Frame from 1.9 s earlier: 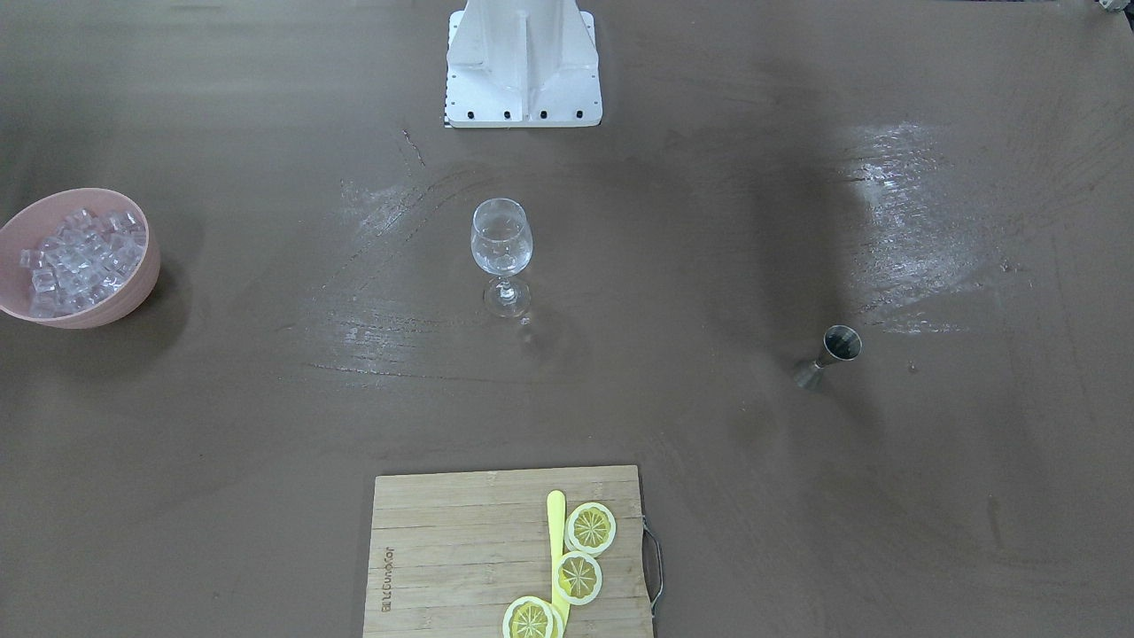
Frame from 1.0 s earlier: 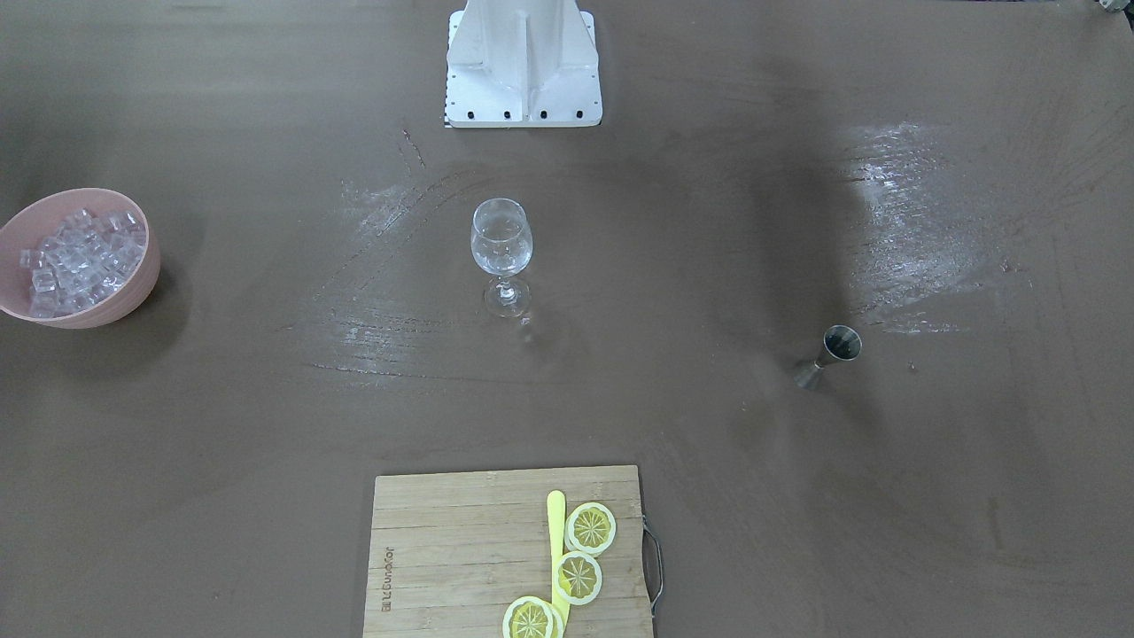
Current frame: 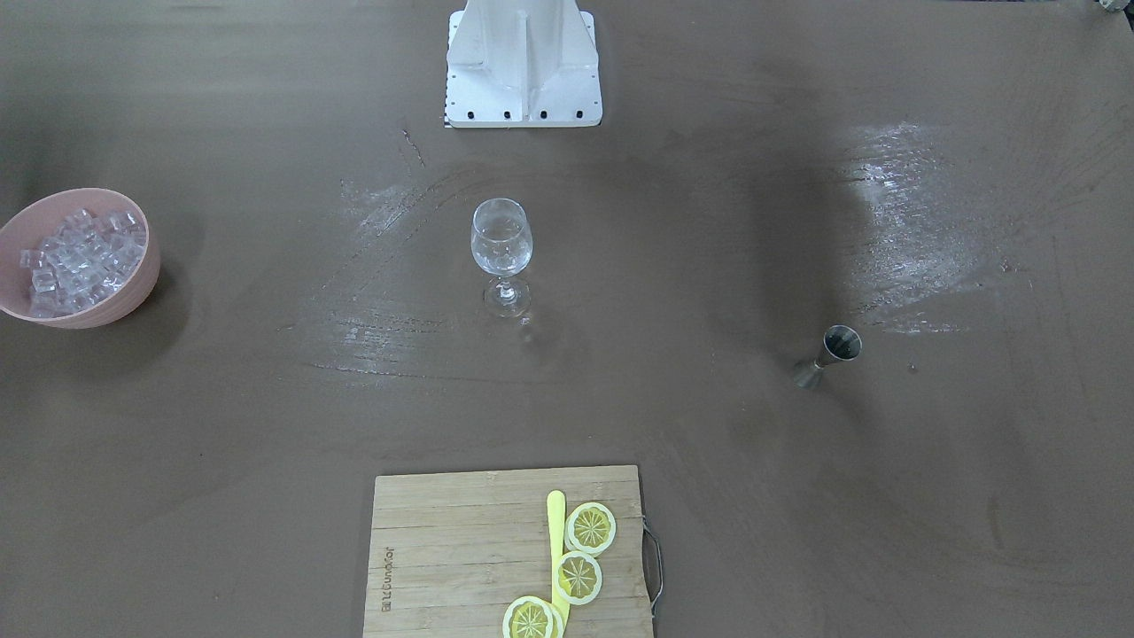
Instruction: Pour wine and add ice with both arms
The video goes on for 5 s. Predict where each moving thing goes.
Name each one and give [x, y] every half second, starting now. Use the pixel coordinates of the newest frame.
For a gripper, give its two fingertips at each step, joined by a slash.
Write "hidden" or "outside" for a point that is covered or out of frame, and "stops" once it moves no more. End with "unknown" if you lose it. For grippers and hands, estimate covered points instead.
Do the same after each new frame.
robot's left gripper: outside outside outside outside [1102, 339]/[1030, 296] [997, 365]/[934, 319] [953, 388]/[898, 341] [914, 394]/[861, 351] [888, 387]/[836, 345] [868, 381]/[818, 340] [852, 376]/[802, 337]

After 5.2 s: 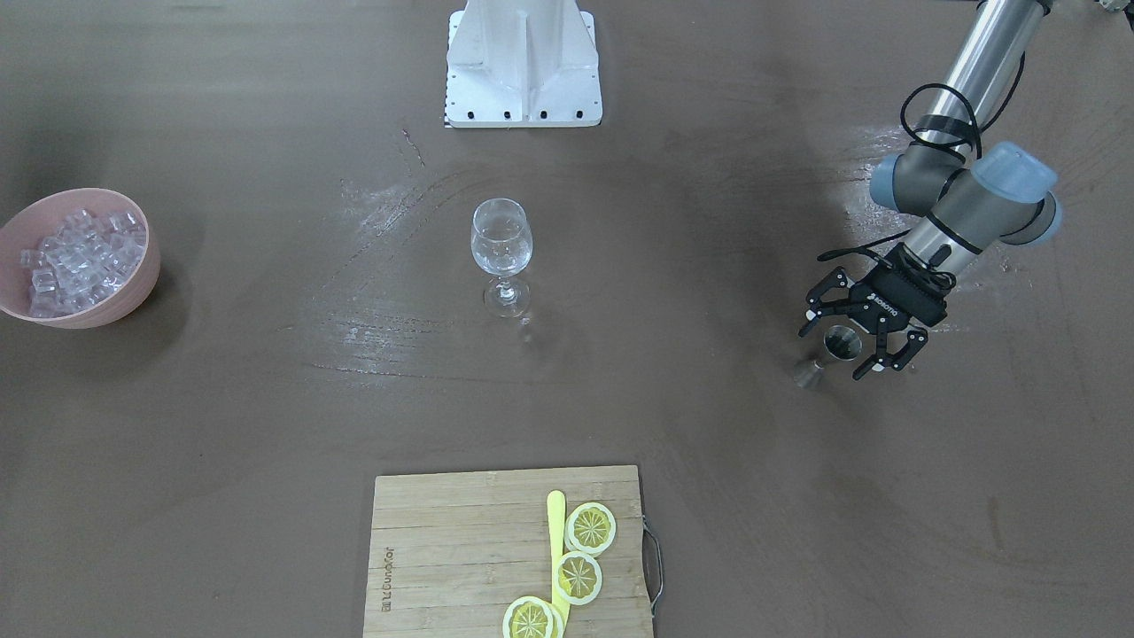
robot's left gripper: [851, 377]/[801, 337] [849, 373]/[799, 332] [846, 375]/[794, 337] [843, 374]/[793, 339] [835, 371]/[792, 340] stops

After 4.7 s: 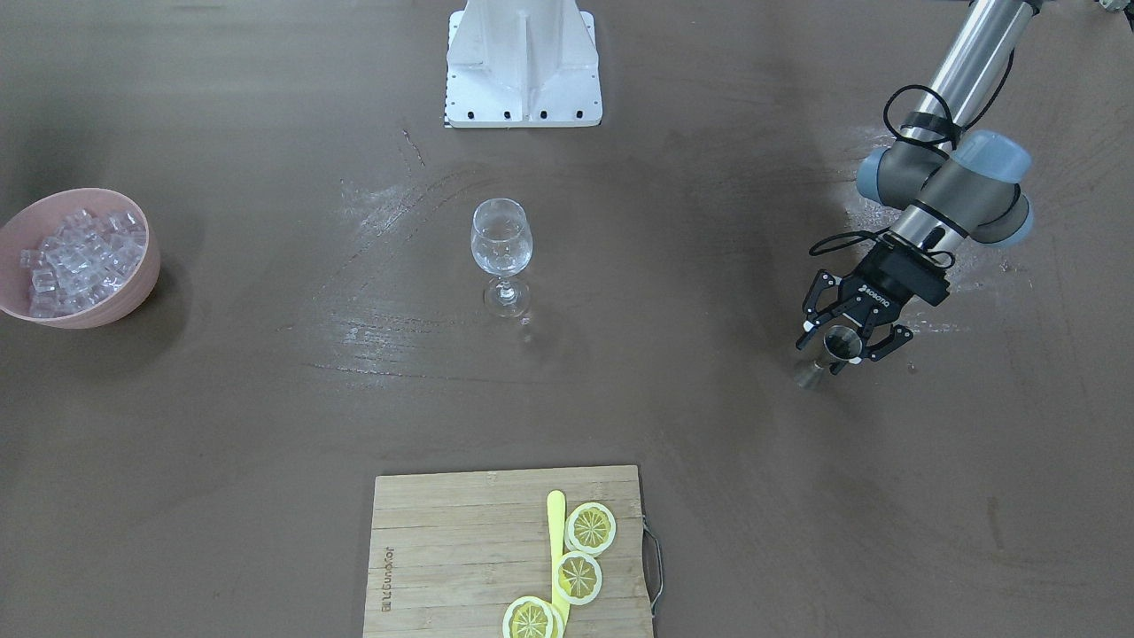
steel jigger: [831, 354] [831, 354] [831, 354] [831, 355] [831, 355] [831, 356] [830, 357] [829, 358] [807, 350] [780, 341] [735, 321]
robot's left gripper: [830, 373]/[797, 349] [829, 373]/[800, 352] [829, 373]/[802, 354] [830, 375]/[805, 357] [832, 377]/[806, 360] [830, 377]/[806, 361] [824, 373]/[811, 365] [822, 372]/[809, 364] [810, 367]/[797, 358] [782, 362]/[770, 352] [725, 338]/[714, 327]

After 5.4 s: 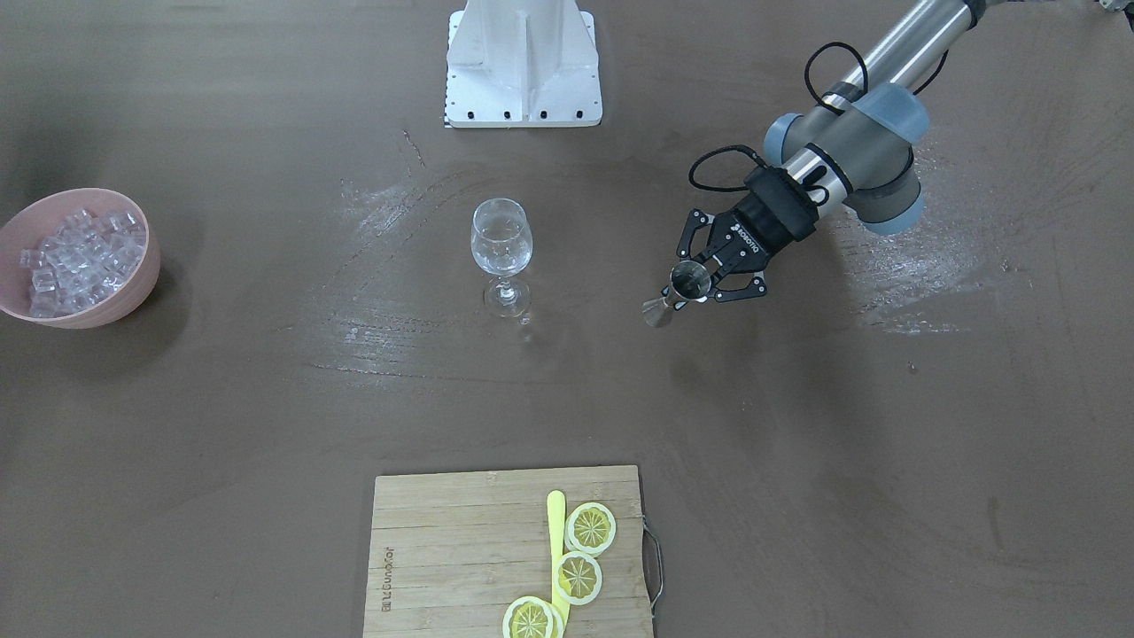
steel jigger: [679, 292] [642, 263] [606, 233] [575, 206] [557, 191] stops
robot's left gripper: [673, 310]/[663, 298] [638, 278]/[628, 267] [612, 248]/[602, 237] [575, 215]/[566, 206] [568, 209]/[559, 201] [567, 202]/[558, 194] [567, 203]/[558, 195] [570, 201]/[561, 194] stops

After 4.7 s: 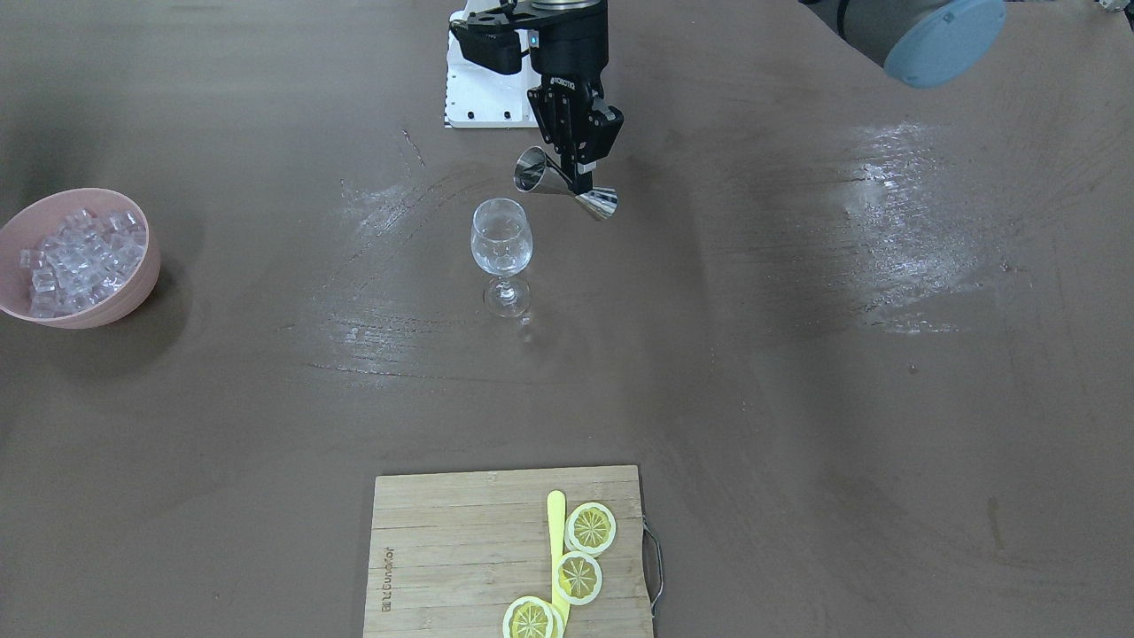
steel jigger: [562, 183] [554, 189] [555, 184] [558, 178] [561, 173] [549, 175] [543, 177] [539, 178] [538, 183] [544, 198] [585, 220]
robot's left gripper: [582, 194]/[573, 189] [575, 200]/[567, 195] [567, 200]/[560, 195] [578, 196]/[572, 192] [583, 178]/[576, 174] [567, 180]/[561, 176] [566, 182]/[560, 178] [560, 184]/[554, 180] [554, 184]/[547, 181] [556, 205]/[548, 200] [595, 232]/[585, 224]

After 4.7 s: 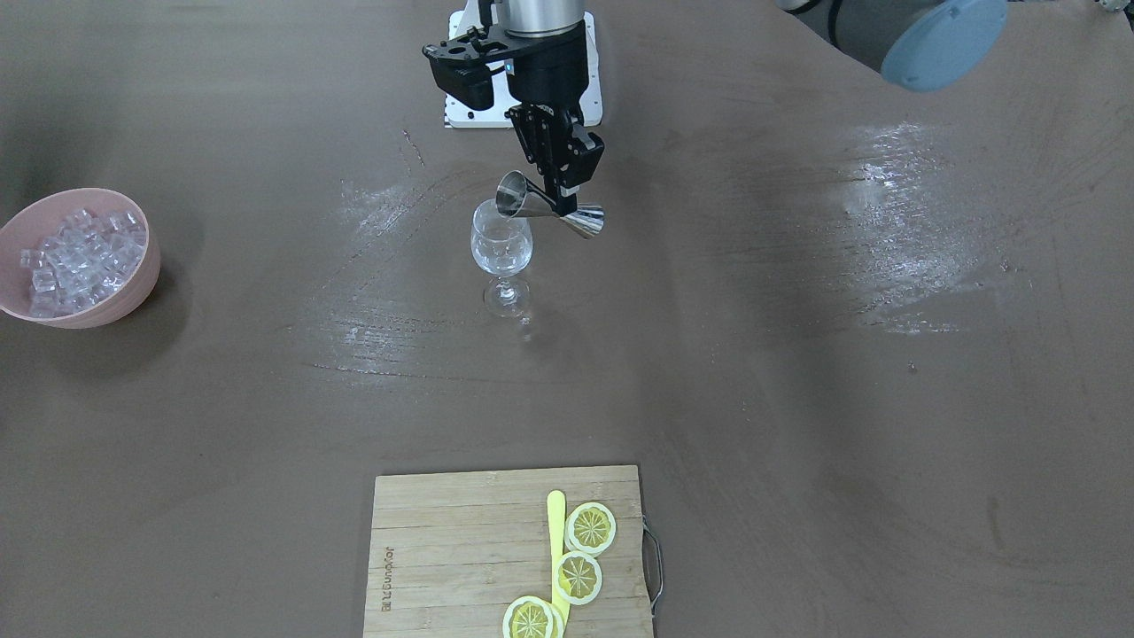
steel jigger: [546, 204] [606, 230] [669, 254] [756, 268] [824, 283] [865, 298] [906, 312] [932, 326] [949, 340] [963, 351] [958, 353]
robot's left gripper: [567, 214]/[558, 208] [611, 244]/[601, 236] [688, 269]/[677, 260] [770, 284]/[759, 275] [850, 292]/[837, 284] [893, 313]/[880, 305] [909, 328]/[897, 320] [924, 332]/[912, 324] [951, 355]/[938, 348] [958, 364]/[945, 357] [959, 367]/[946, 360]

